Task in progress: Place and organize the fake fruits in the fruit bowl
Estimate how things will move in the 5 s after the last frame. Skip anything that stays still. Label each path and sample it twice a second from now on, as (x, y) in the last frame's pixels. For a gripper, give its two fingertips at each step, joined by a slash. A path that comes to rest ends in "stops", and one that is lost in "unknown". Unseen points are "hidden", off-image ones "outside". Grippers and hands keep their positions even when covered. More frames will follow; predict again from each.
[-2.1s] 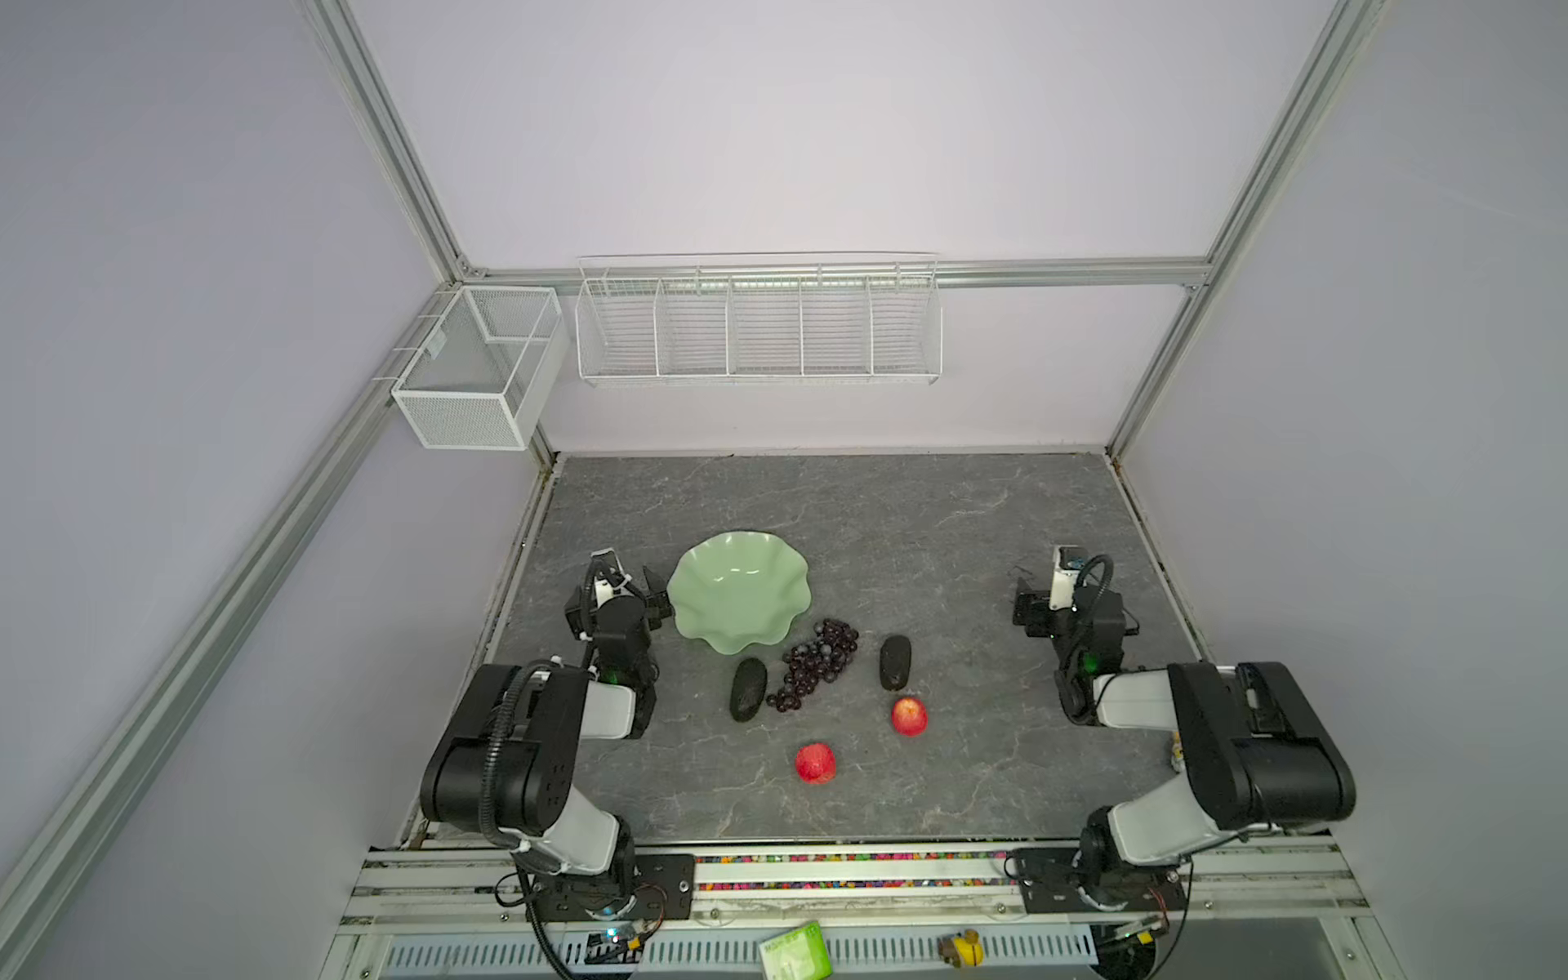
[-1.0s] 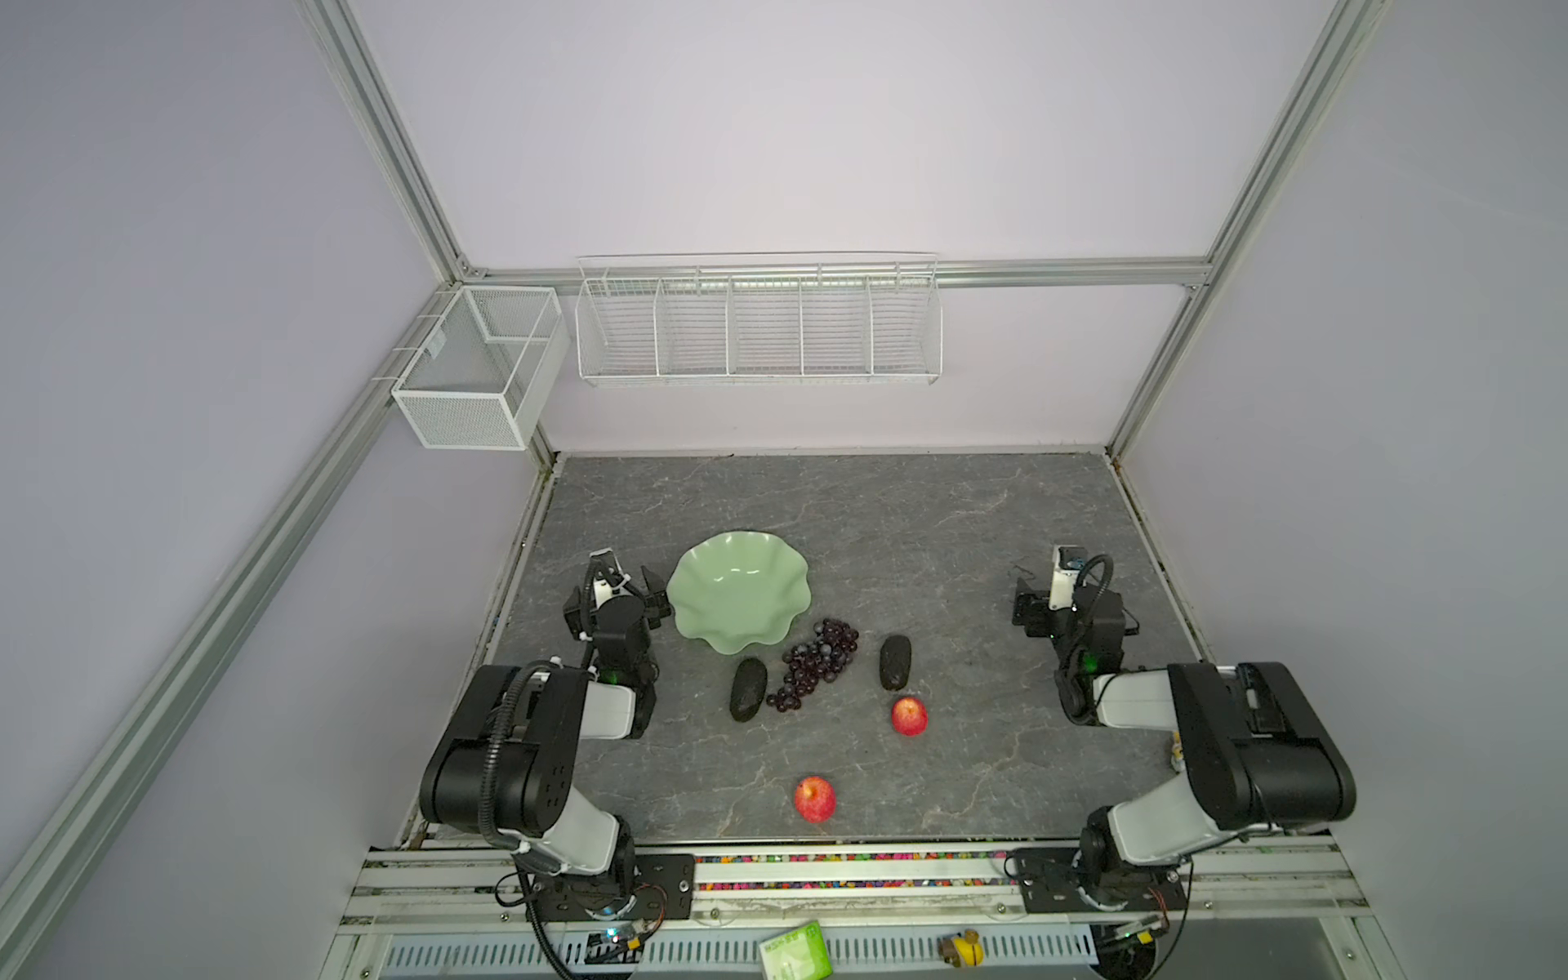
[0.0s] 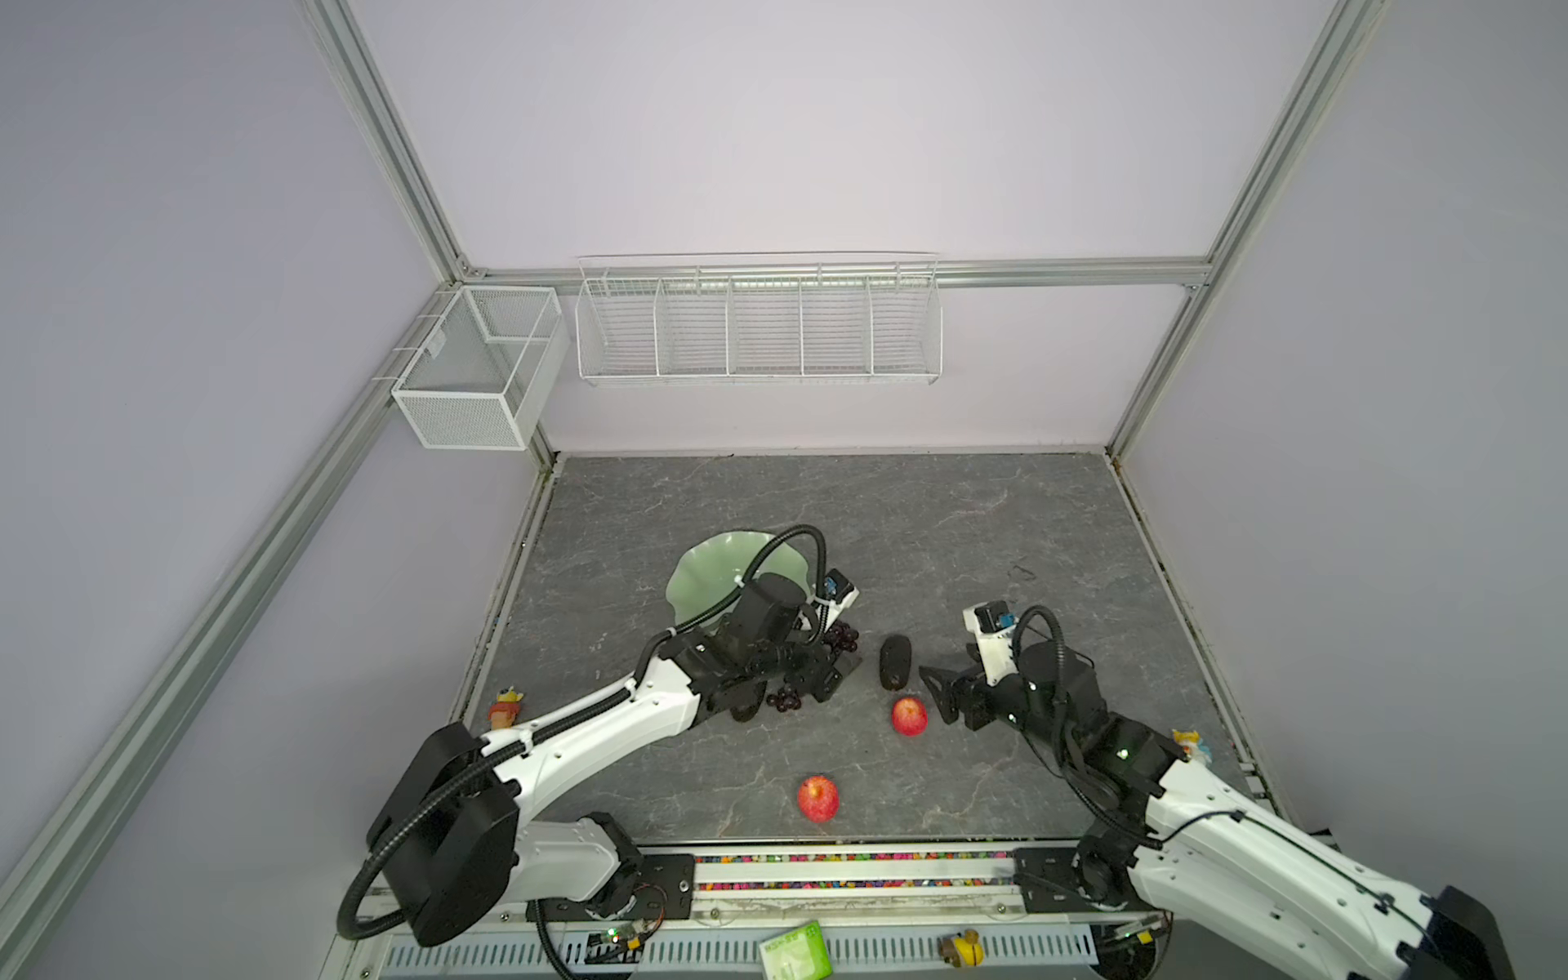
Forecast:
dark purple grape bunch: (813, 661) (813, 661) (813, 661) (816, 666) (822, 652) (818, 576) hidden (744, 598) stops
robot's left gripper: (815, 618)/(857, 661) (813, 633)/(850, 669) (822, 633)/(856, 662) (844, 648)/(858, 660) (858, 631)/(861, 633) (797, 548)/(801, 550) (730, 548)/(734, 548) (739, 570)/(751, 572) (737, 566)/(768, 569) stops
robot's right gripper: (921, 667)/(964, 645) (928, 667)/(973, 647) (927, 668)/(972, 648) (926, 669)/(971, 649) (921, 668)/(965, 647) (886, 637)/(927, 610) (816, 626)/(853, 591) (811, 630)/(848, 594) (816, 630)/(853, 594) (803, 600)/(847, 571) (777, 577)/(819, 554)

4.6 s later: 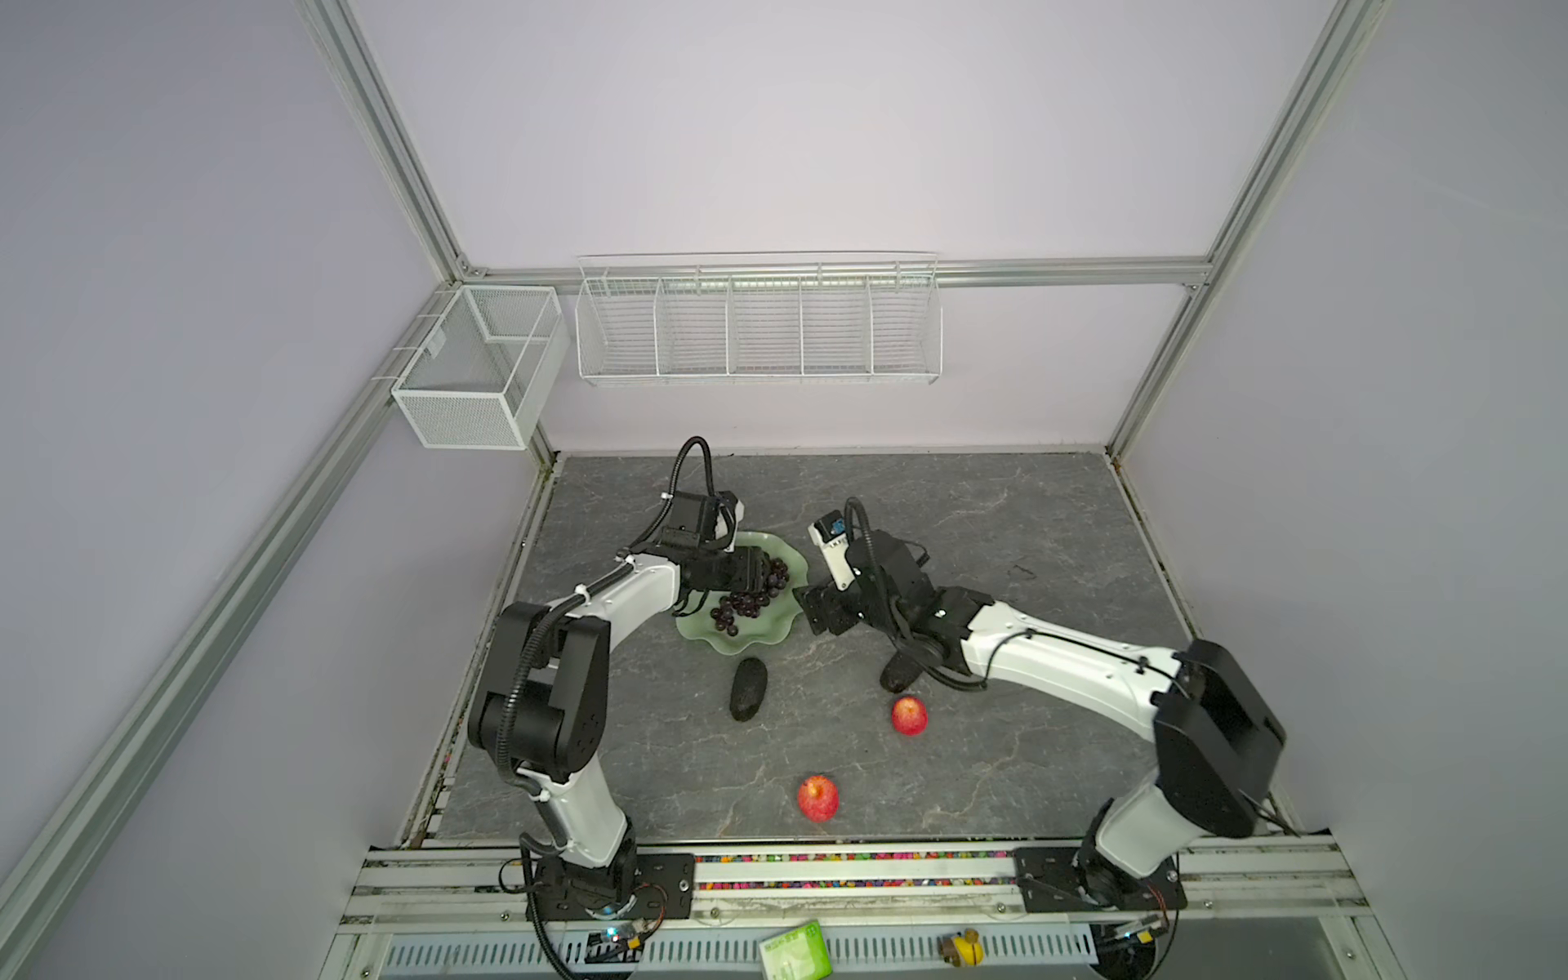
dark avocado: (747, 688) (747, 688) (747, 688) (747, 688) (747, 688) (747, 688) hidden hidden hidden hidden (715, 586)
robot's left gripper: (736, 570)/(768, 571) (734, 570)/(768, 571) (732, 572)/(766, 573) (731, 572)/(764, 572) (732, 572)/(765, 572) (721, 565)/(757, 566) (729, 650)/(770, 656) (730, 690)/(770, 696) (744, 696)/(769, 701) (763, 603)/(788, 609) (707, 577)/(732, 578)
robot's right gripper: (794, 589)/(838, 562) (777, 574)/(818, 551) (761, 558)/(801, 535) (759, 565)/(799, 542) (752, 562)/(791, 538) (756, 563)/(797, 538) (816, 622)/(857, 594) (817, 695)/(857, 662) (827, 686)/(869, 654) (825, 651)/(865, 620) (797, 656)/(833, 622)

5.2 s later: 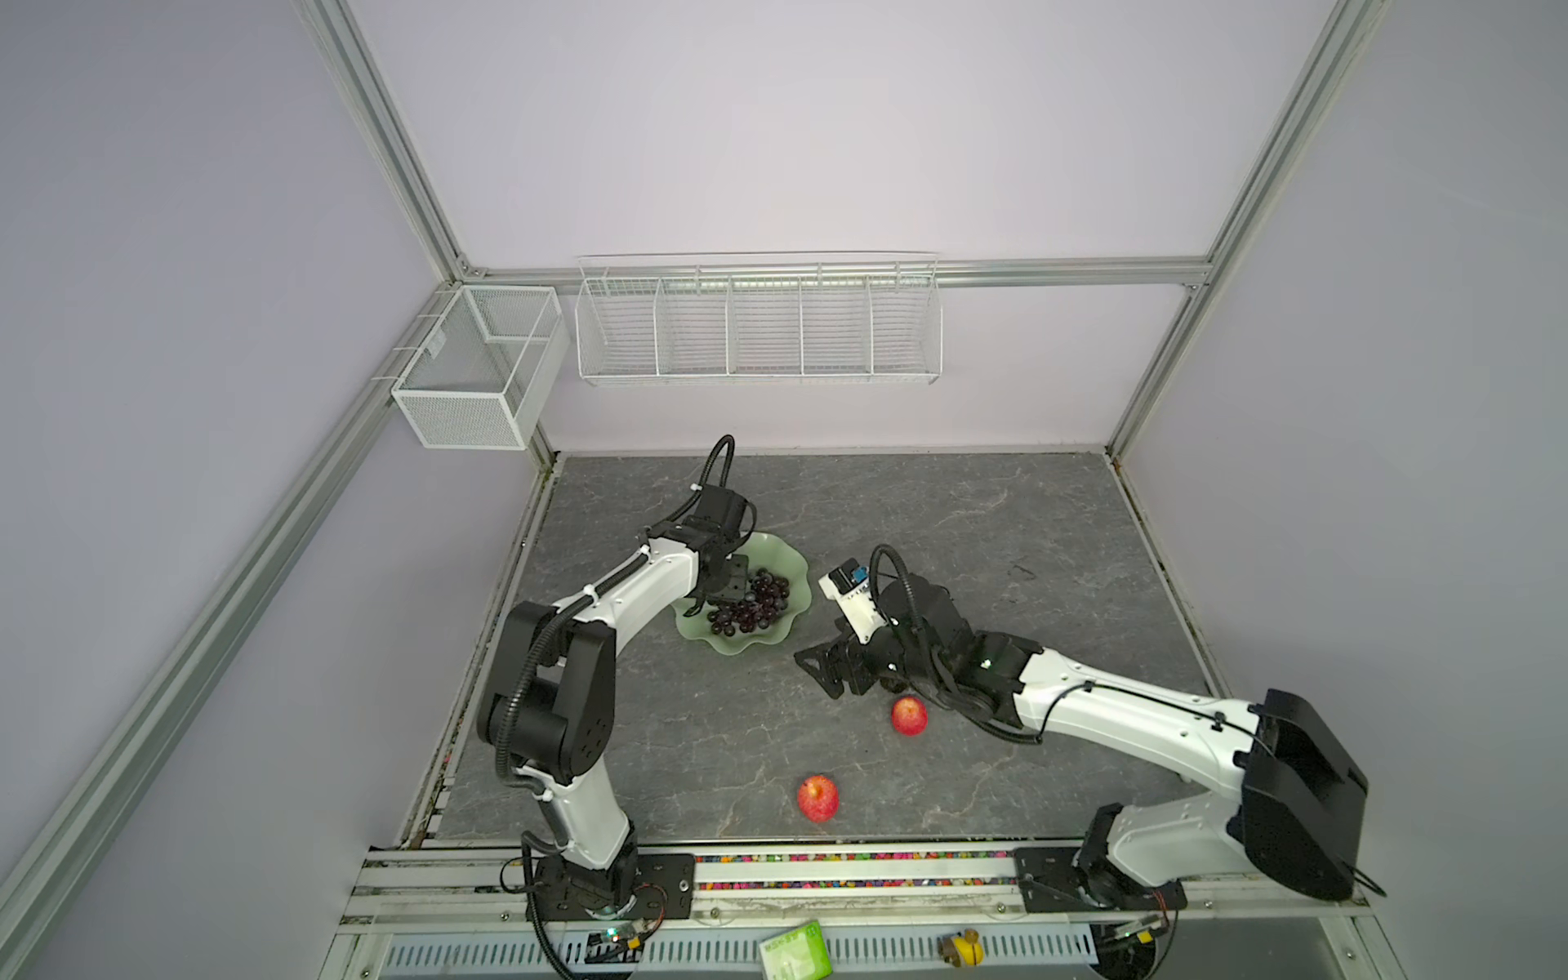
dark avocado: (904, 666) (904, 666) (904, 666) (904, 666) (904, 666) hidden hidden hidden hidden hidden (745, 561)
robot's left gripper: (707, 584)/(732, 586) (698, 587)/(730, 590) (758, 561)/(795, 571) (880, 650)/(913, 671) (896, 651)/(927, 673) (891, 643)/(912, 657) (794, 530)/(818, 536) (692, 535)/(716, 536) (715, 545)/(737, 546) (732, 551)/(760, 553) (726, 543)/(762, 547)
robot's right gripper: (796, 656)/(833, 623) (796, 656)/(833, 623) (853, 652)/(893, 630) (948, 685)/(992, 677) (945, 691)/(991, 684) (934, 682)/(979, 675) (887, 644)/(928, 629) (837, 637)/(875, 616) (822, 639)/(859, 616) (822, 639)/(859, 616) (836, 649)/(873, 626)

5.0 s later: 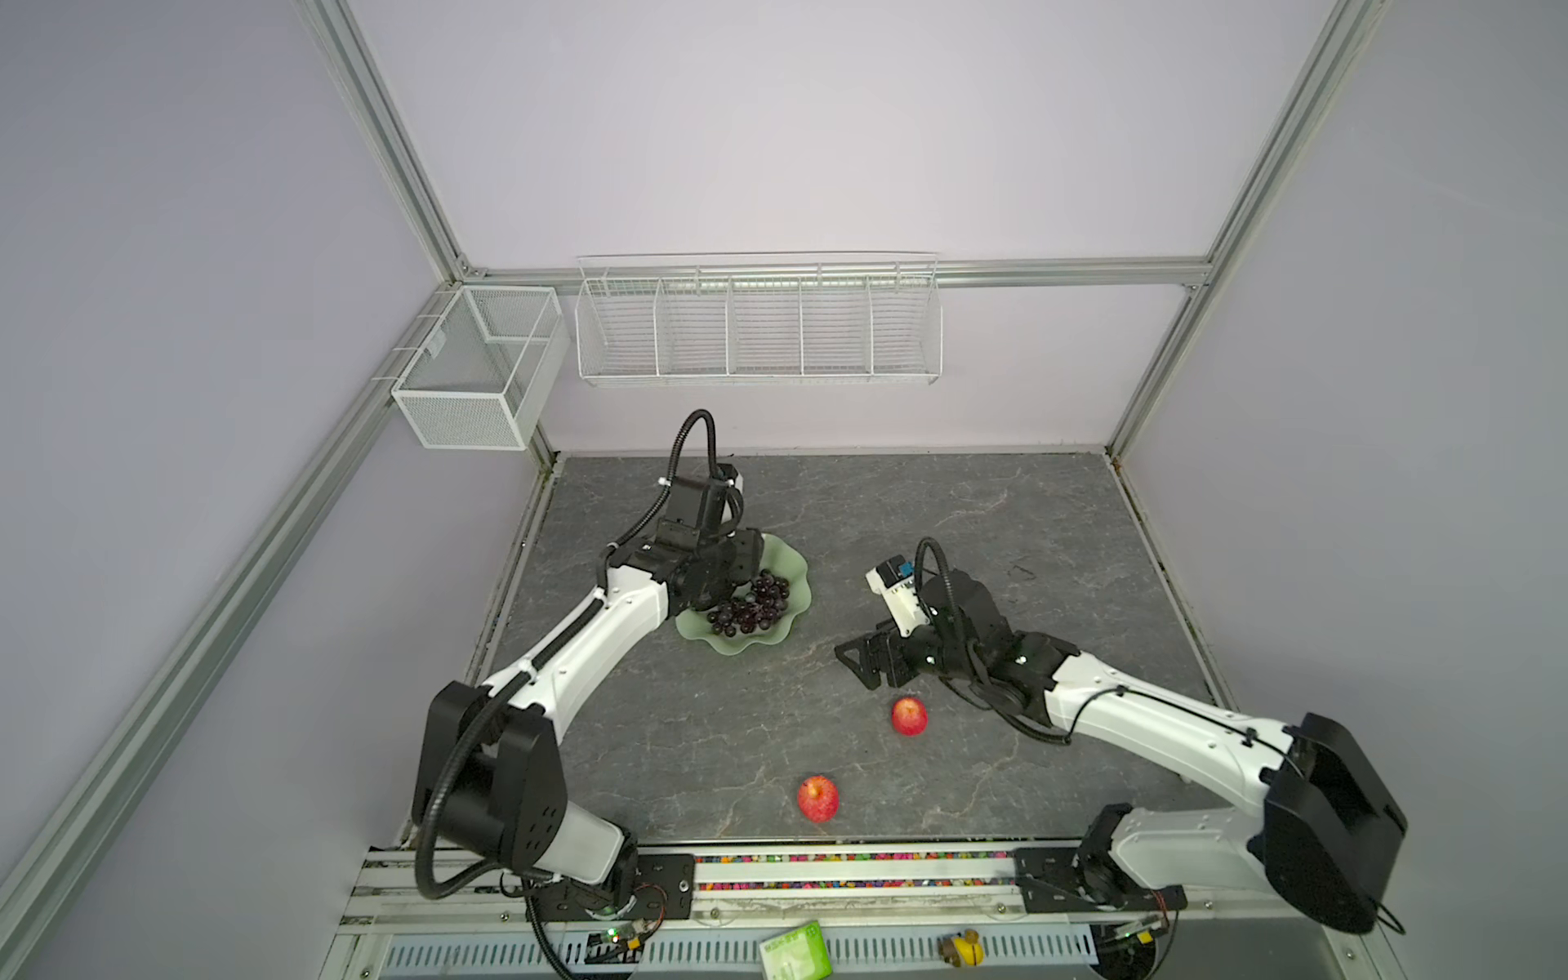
larger red apple: (818, 799) (818, 799) hidden hidden (772, 664) hidden hidden (730, 625) stops
robot's left gripper: (726, 543)/(762, 547) (774, 694)/(812, 709) (799, 768)/(836, 791) (805, 784)/(830, 800) (784, 686)/(810, 697) (698, 599)/(725, 601) (713, 616)/(738, 618) (707, 609)/(744, 612) (809, 626)/(845, 643) (893, 701)/(926, 727) (901, 702)/(923, 719)
robot's right gripper: (836, 649)/(873, 626) (897, 696)/(936, 674) (906, 732)/(943, 709) (901, 746)/(936, 720) (885, 726)/(922, 699) (809, 687)/(840, 653) (808, 686)/(839, 651) (814, 686)/(845, 651) (898, 699)/(938, 676) (951, 727)/(991, 713) (947, 731)/(989, 716)

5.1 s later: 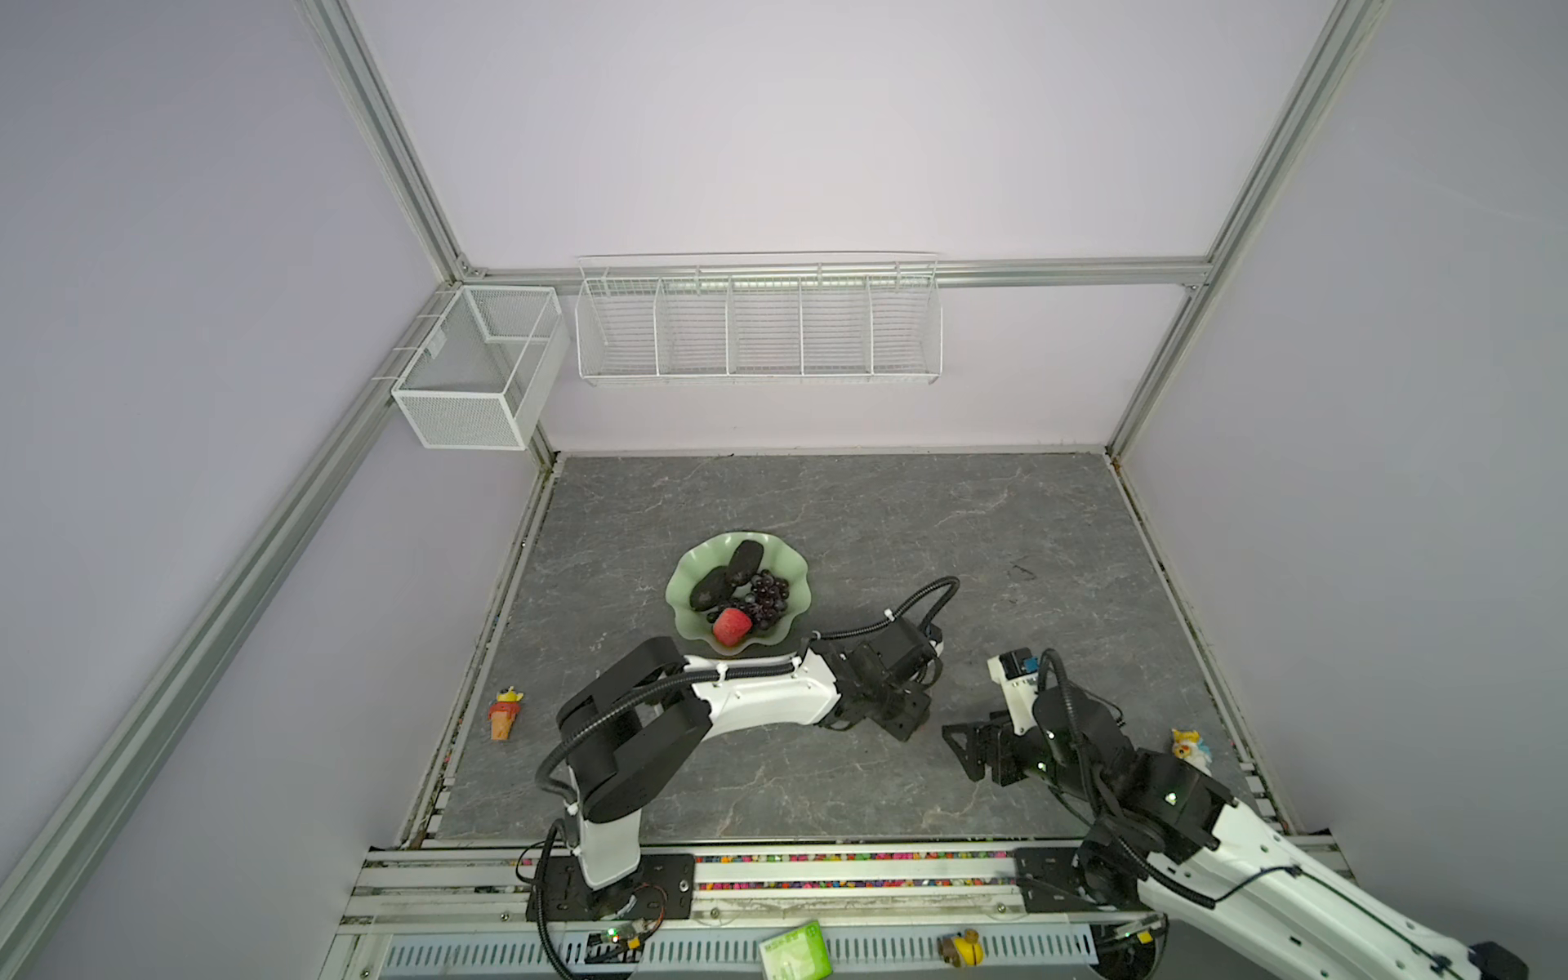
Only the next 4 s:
smaller red apple: hidden (818, 598) hidden hidden hidden (703, 615) stops
robot's left gripper: (901, 700)/(923, 717) (806, 586)/(831, 593) (677, 603)/(702, 600) (686, 613)/(713, 610) (679, 599)/(718, 594) (634, 574)/(690, 564) (528, 657)/(590, 624) (566, 601)/(626, 578) (582, 589)/(642, 573)
robot's right gripper: (943, 727)/(985, 713) (872, 680)/(911, 656) (808, 670)/(841, 642) (807, 672)/(839, 643) (809, 670)/(842, 641) (870, 624)/(909, 601) (1042, 607)/(1099, 620) (1037, 586)/(1091, 592) (1012, 582)/(1062, 579)

